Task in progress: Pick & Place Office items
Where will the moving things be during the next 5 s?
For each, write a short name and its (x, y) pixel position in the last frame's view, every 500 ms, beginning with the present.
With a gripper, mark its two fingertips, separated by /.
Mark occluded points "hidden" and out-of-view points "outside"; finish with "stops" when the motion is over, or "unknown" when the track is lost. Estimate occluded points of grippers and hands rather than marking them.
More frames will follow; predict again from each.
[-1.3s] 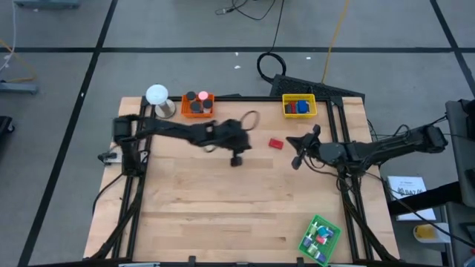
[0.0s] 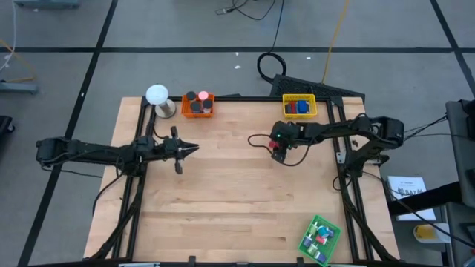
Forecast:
red rectangular block: (276, 144) (275, 143) (276, 140) (283, 124) (289, 105) stops
robot's left gripper: (199, 146)/(200, 147) (192, 142)/(192, 144) (186, 143)/(187, 145) stops
robot's right gripper: (273, 149)/(278, 140) (274, 148)/(278, 141) (275, 148)/(278, 143) (282, 119)/(288, 117) (288, 104)/(295, 103) (287, 106)/(294, 106) (289, 119)/(293, 115) (295, 141)/(295, 140) (300, 137)/(300, 137) (296, 152)/(296, 152) (296, 152)/(296, 152)

